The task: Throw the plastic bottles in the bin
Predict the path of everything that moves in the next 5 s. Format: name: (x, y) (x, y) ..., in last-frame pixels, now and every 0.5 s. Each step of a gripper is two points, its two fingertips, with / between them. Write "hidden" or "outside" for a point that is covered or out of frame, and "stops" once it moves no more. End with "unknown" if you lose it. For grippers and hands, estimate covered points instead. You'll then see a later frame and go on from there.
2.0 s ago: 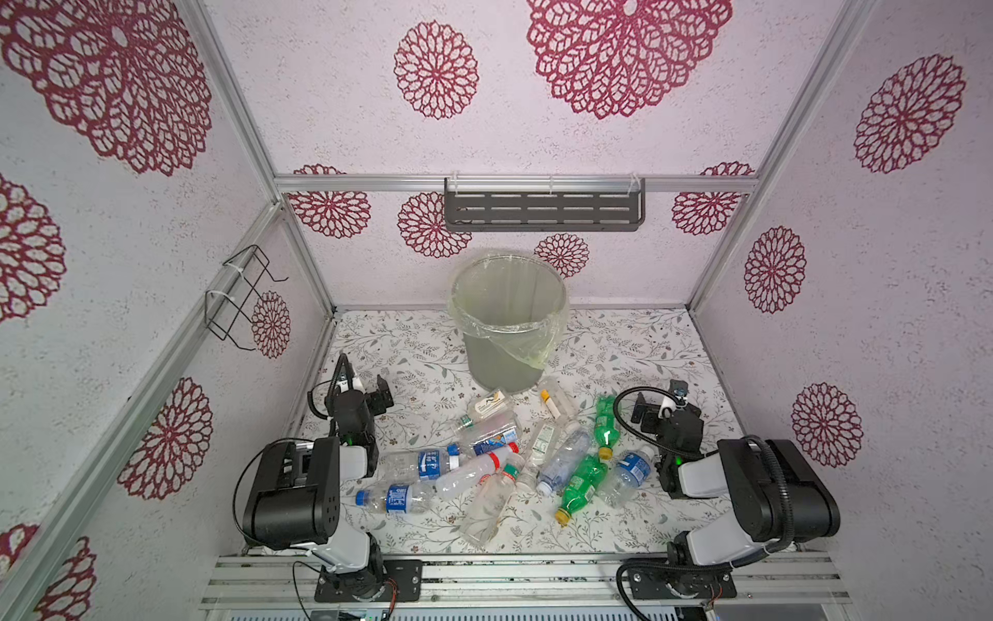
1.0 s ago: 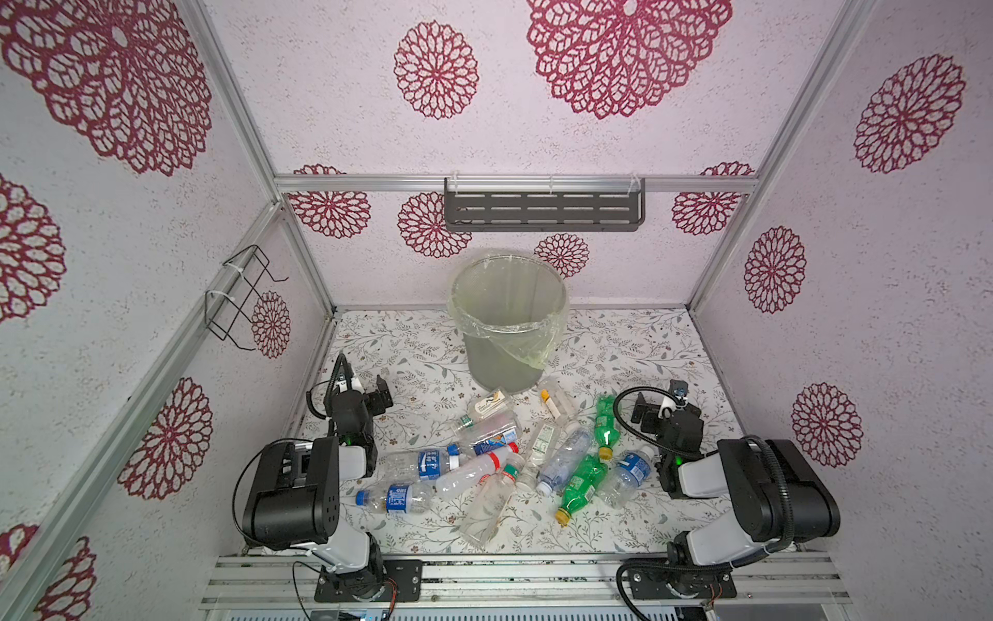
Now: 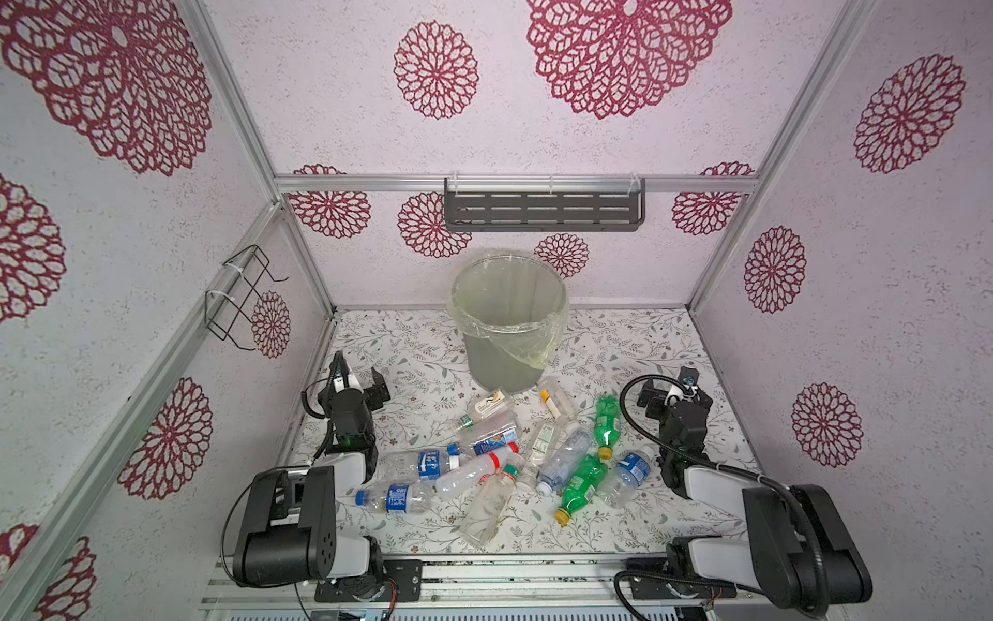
clear bottle with blue label and white cap: (627, 475) (627, 475) (627, 475) (627, 475) (627, 475) (627, 475) (628, 475) (630, 475) (636, 465) (641, 449) (635, 415)
robot's left gripper: (332, 383)/(372, 370) (323, 367)/(361, 345) (336, 389)/(368, 361) (348, 412)/(379, 383) (352, 420)/(382, 390) stops
robot's right gripper: (650, 377)/(693, 387) (663, 361)/(703, 383) (652, 390)/(689, 416) (640, 416)/(675, 445) (631, 439)/(663, 471) (628, 458)/(655, 487) (622, 461)/(647, 488) (621, 461)/(641, 483) (631, 443)/(653, 464) (637, 430)/(659, 449) (631, 401)/(649, 418)

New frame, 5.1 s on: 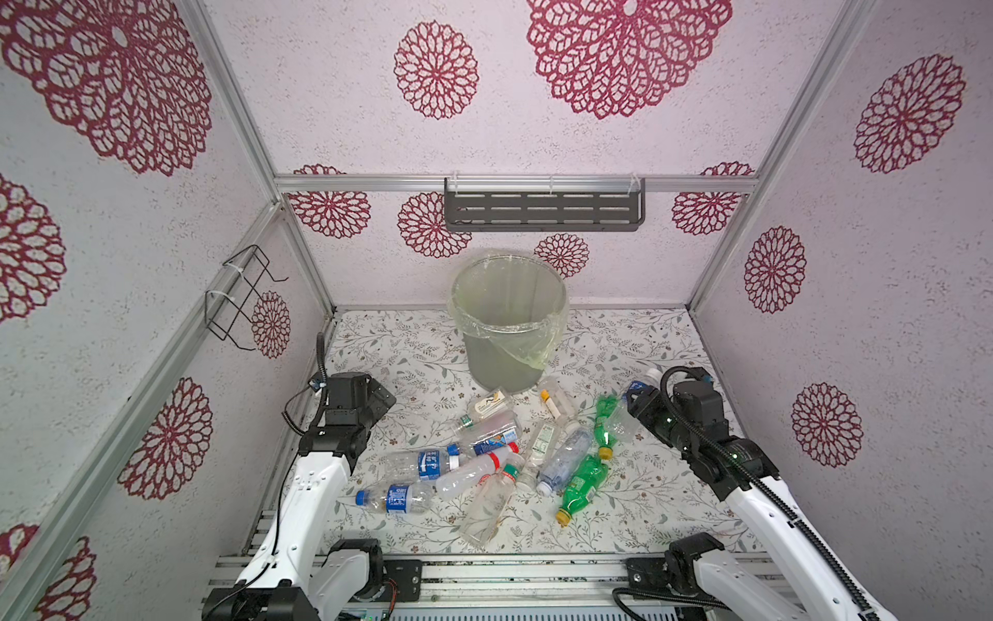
clear bottle with blue label and white cap: (633, 407) (621, 385) (609, 362) (596, 337) (536, 321) (486, 320) hidden hidden hidden hidden hidden
robot's left gripper: (351, 421)/(381, 390) (348, 424)/(378, 393) (352, 424)/(382, 394) (351, 426)/(380, 394) (357, 427)/(384, 395) (356, 432)/(382, 398) (358, 441)/(382, 404) (361, 457)/(383, 417) (365, 476)/(385, 434) (368, 503)/(390, 459) (373, 526)/(395, 481)
robot's right gripper: (629, 393)/(646, 409) (617, 371)/(631, 385) (604, 345)/(616, 356) (599, 337)/(609, 345) (537, 241)/(558, 254) (561, 282)/(588, 291) (576, 331)/(607, 339) (589, 354)/(622, 364) (595, 367)/(630, 377) (597, 374)/(632, 386) (599, 377)/(634, 391)

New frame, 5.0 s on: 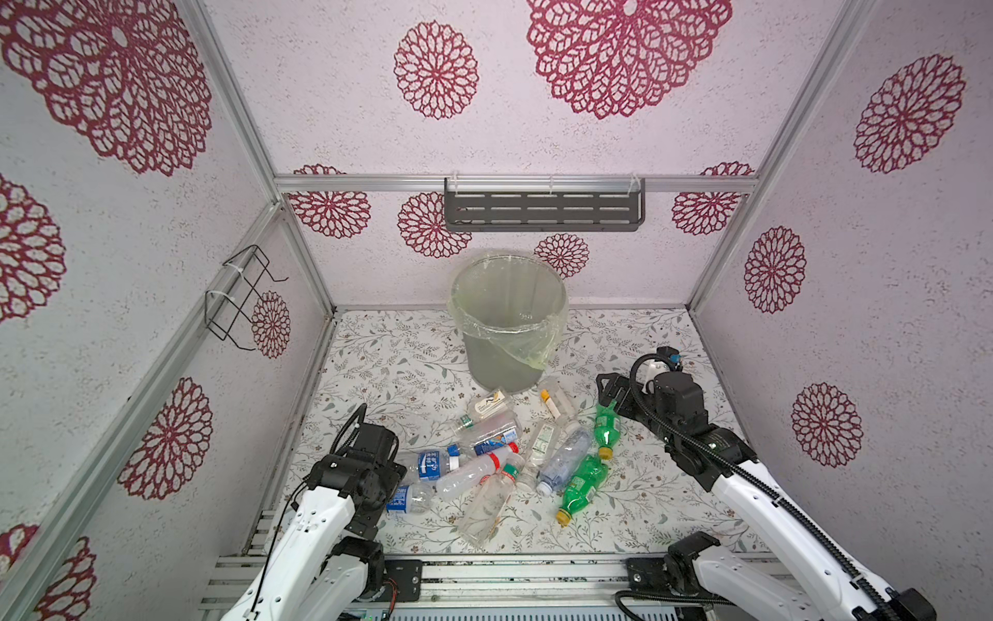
clear bottle with blue label and blue cap: (397, 497) (397, 497) (394, 501) (391, 505) (388, 506) (382, 498) (375, 481) (375, 452) (389, 415) (406, 389) (421, 371)
robot's left gripper: (373, 526)/(395, 481) (382, 529)/(400, 484) (385, 529)/(402, 488) (385, 529)/(398, 498) (384, 527)/(395, 498) (379, 519)/(391, 491) (374, 499)/(389, 472) (376, 464)/(394, 440) (396, 419)/(417, 401) (415, 388)/(438, 374) (430, 364)/(451, 353)
robot's right gripper: (599, 377)/(634, 391) (599, 380)/(634, 394) (600, 380)/(635, 394) (599, 381)/(634, 396) (602, 379)/(636, 395) (604, 383)/(638, 400) (604, 384)/(638, 401) (603, 393)/(636, 411) (601, 399)/(634, 418) (601, 403)/(634, 423) (598, 408)/(631, 428)

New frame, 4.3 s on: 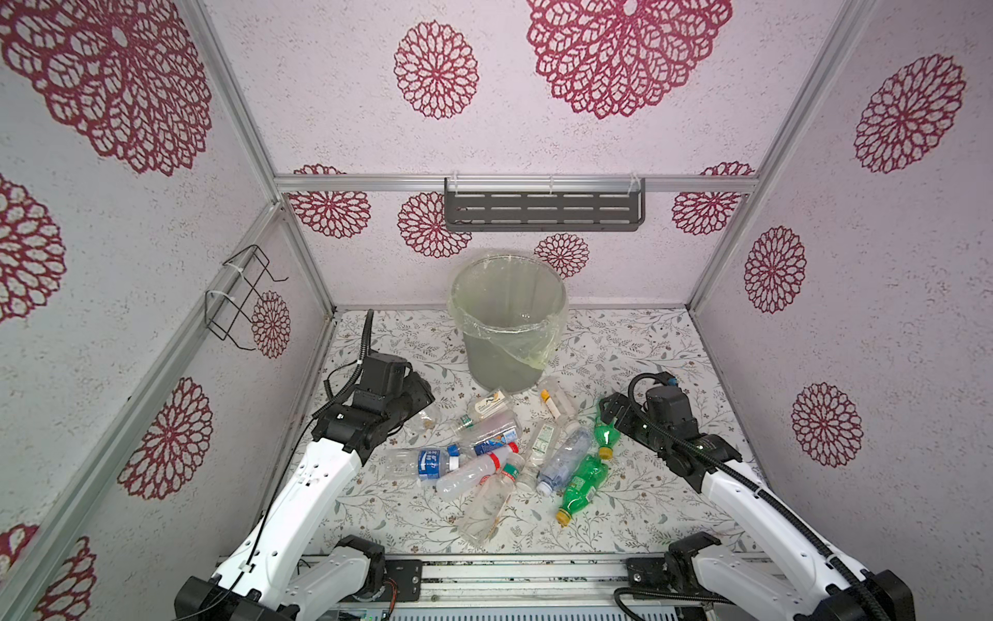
clear bottle with blue label and blue cap: (400, 396) (415, 378) (430, 360) (453, 300) hidden hidden hidden hidden hidden hidden hidden
robot's left gripper: (406, 402)/(428, 385) (427, 366)/(449, 354) (432, 376)/(451, 366) (444, 311)/(464, 299) (482, 264)/(515, 247) (447, 249)/(486, 236) (430, 306)/(467, 294) (416, 340)/(454, 327) (391, 391)/(428, 372) (382, 408)/(417, 385) (379, 418)/(414, 395)

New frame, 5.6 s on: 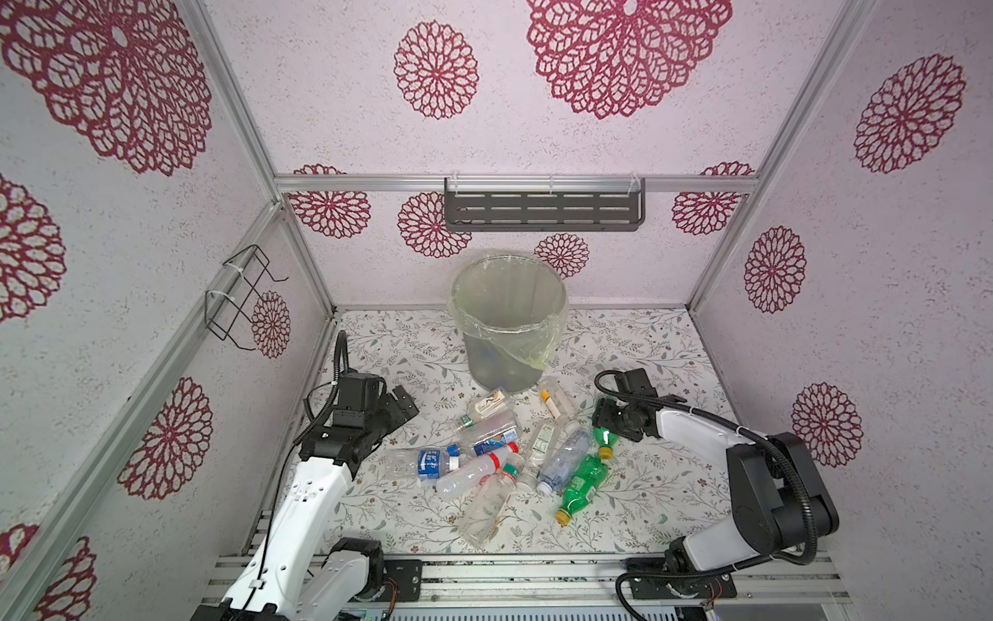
green bottle with yellow cap: (607, 424) (606, 419) (608, 410) (609, 392) (609, 372) (607, 353) (605, 342) (592, 309) (573, 279) (511, 289) hidden
robot's right gripper: (594, 417)/(619, 427) (594, 416)/(616, 424) (599, 403)/(619, 412) (601, 389)/(621, 398) (603, 371)/(621, 379) (597, 347)/(612, 352) (602, 359)/(616, 361) (608, 360)/(621, 362) (567, 266)/(578, 270) (515, 212)/(536, 227) (529, 272)/(551, 285)

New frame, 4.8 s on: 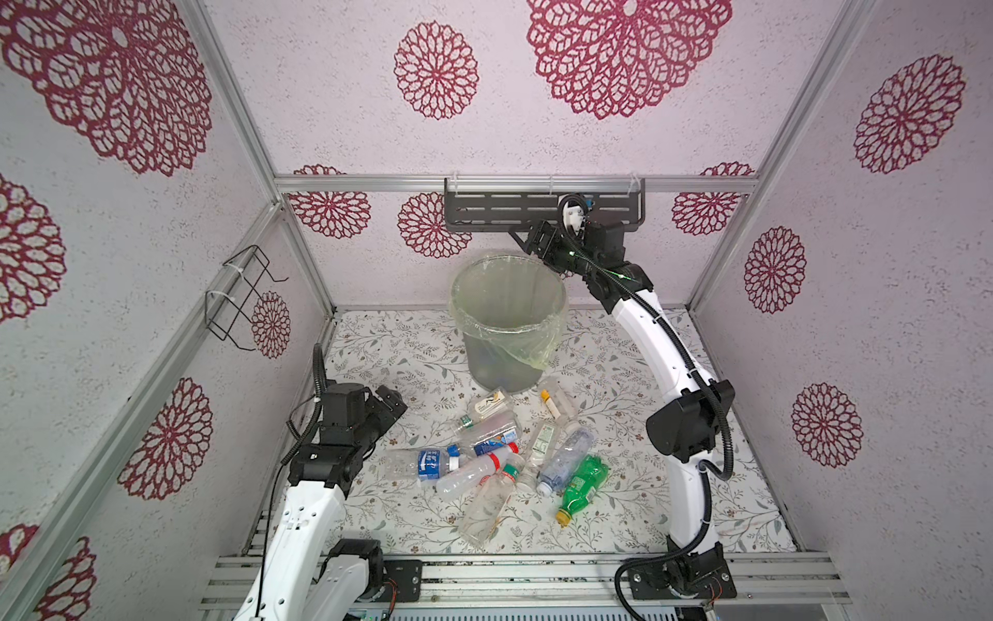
robot's left gripper: (370, 425)/(398, 394) (367, 428)/(395, 397) (368, 436)/(395, 403) (372, 450)/(395, 413) (382, 467)/(399, 428) (388, 490)/(403, 447) (399, 495)/(412, 453) (399, 489)/(411, 450) (395, 482)/(406, 447) (399, 466)/(406, 441) (394, 458)/(400, 433)
robot's right gripper: (512, 227)/(534, 243) (569, 278)/(590, 284) (584, 356)/(614, 361) (602, 391)/(637, 401) (608, 396)/(643, 408) (608, 400)/(643, 415) stops

